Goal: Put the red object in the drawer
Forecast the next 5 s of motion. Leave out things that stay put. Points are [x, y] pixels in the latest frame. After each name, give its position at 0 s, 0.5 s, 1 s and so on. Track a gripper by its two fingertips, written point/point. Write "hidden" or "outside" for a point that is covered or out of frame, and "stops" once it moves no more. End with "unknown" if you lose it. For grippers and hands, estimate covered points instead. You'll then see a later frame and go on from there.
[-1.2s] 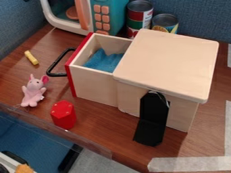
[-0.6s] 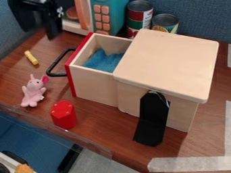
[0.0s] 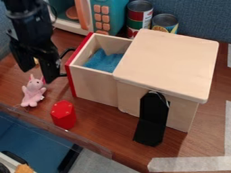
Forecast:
red hexagonal block: [64, 115] [64, 115] [64, 115] [64, 115] [64, 115] [60, 110] [53, 103] [53, 70] [76, 40] [91, 37] [98, 43]
black robot gripper: [27, 70]/[51, 81] [35, 91]/[59, 105] [40, 100]/[62, 113] [44, 102]/[67, 115] [48, 105]/[71, 116] [45, 102]/[67, 112] [38, 96]/[60, 104] [37, 65]/[60, 71] [60, 35]/[86, 38] [77, 33]/[102, 34] [84, 38]/[107, 39]

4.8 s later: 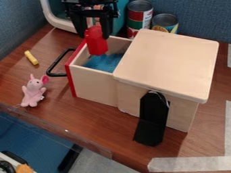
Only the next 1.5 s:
red hexagonal block: [96, 40] [101, 47] [105, 54] [109, 60]
black robot gripper: [83, 36]/[106, 38] [85, 40]/[109, 41] [87, 43]/[113, 45] [88, 46]/[115, 48]

